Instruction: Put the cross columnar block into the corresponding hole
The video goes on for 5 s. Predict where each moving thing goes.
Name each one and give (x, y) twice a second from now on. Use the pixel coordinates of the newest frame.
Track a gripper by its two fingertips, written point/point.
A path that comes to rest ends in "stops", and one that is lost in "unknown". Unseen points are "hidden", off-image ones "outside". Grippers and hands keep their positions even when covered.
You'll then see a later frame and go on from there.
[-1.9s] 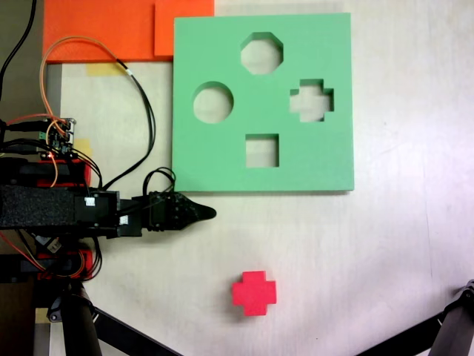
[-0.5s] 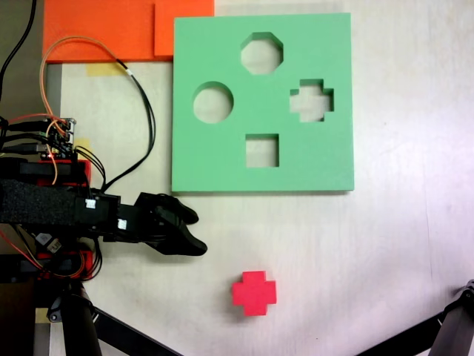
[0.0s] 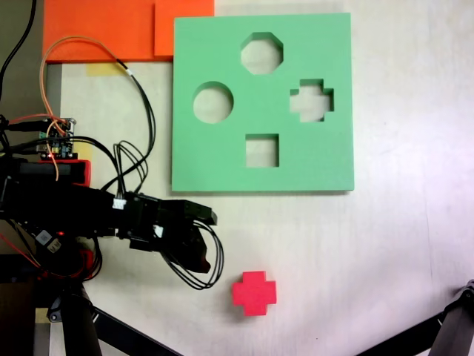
black robot gripper: (216, 221)/(208, 270) (224, 248)/(193, 315) (238, 262)/(207, 334) (245, 259)/(216, 332) (252, 256)/(226, 330) (256, 254)/(233, 329) (251, 258)/(230, 334) (249, 262)/(231, 339) (257, 268)/(246, 344) (260, 270)/(251, 344) (269, 270)/(265, 333)

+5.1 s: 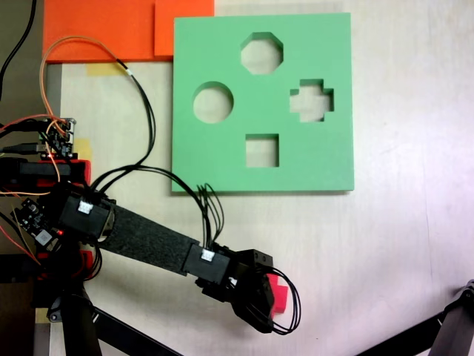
red cross-shaped block: (264, 297) (265, 295) (256, 294) (247, 278) (263, 257) (272, 211) (276, 150) (269, 104) (280, 88) (287, 90) (299, 98)
black robot gripper: (270, 270)/(268, 331) (272, 268)/(271, 328) (259, 263)/(252, 320) (255, 243)/(248, 301) (271, 222)/(263, 282) (276, 176)/(271, 238) (273, 115)/(272, 177) (266, 71)/(276, 130) (280, 57)/(291, 113) (290, 60)/(301, 114) (303, 69)/(312, 122)

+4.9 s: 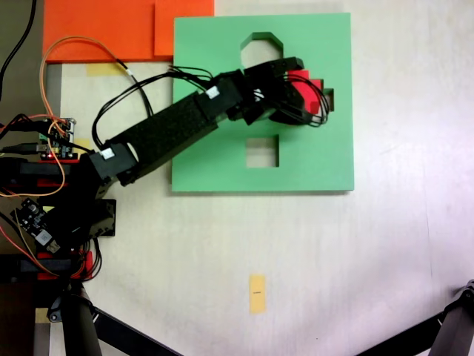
red cross-shaped block: (298, 96) (303, 103) (305, 104) (312, 97) (314, 92) (314, 91) (314, 91) (316, 92) (317, 92) (315, 90) (313, 90)
black robot gripper: (302, 67)/(311, 120) (308, 74)/(314, 128) (310, 74)/(318, 128) (318, 66)/(328, 118) (322, 61)/(332, 113) (322, 61)/(332, 112) (322, 61)/(332, 113) (324, 62)/(331, 114) (326, 62)/(333, 114) (323, 60)/(331, 112) (322, 60)/(328, 113)

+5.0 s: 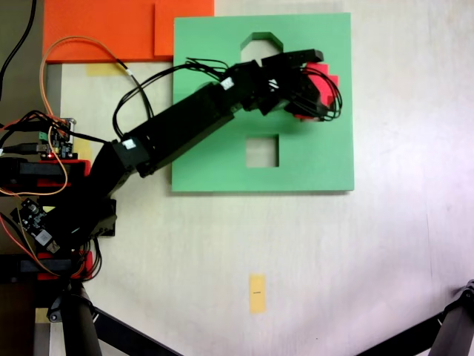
red cross-shaped block: (313, 90) (311, 90) (302, 93) (301, 99) (302, 104) (304, 104) (307, 104) (308, 104) (309, 104) (309, 102) (310, 99)
black robot gripper: (322, 60)/(328, 113) (318, 60)/(324, 113) (310, 64)/(313, 116) (310, 70)/(313, 123) (312, 75)/(315, 128) (315, 75)/(319, 128) (317, 74)/(322, 128) (318, 74)/(326, 126) (319, 74)/(330, 125) (318, 70)/(330, 121) (319, 66)/(331, 116)

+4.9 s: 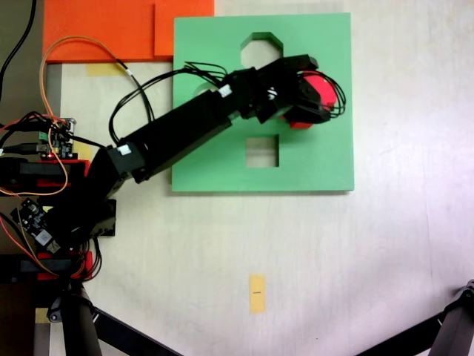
red cross-shaped block: (308, 99) (315, 95) (319, 93) (321, 92) (322, 93) (322, 93) (320, 94) (314, 95) stops
black robot gripper: (317, 67)/(330, 117) (325, 62)/(338, 111) (329, 60)/(343, 109) (331, 60)/(344, 110) (333, 62)/(342, 112) (333, 63)/(342, 114) (329, 65)/(337, 115) (327, 66)/(330, 132) (321, 69)/(333, 136) (299, 148)/(308, 174) (245, 209)/(247, 210)

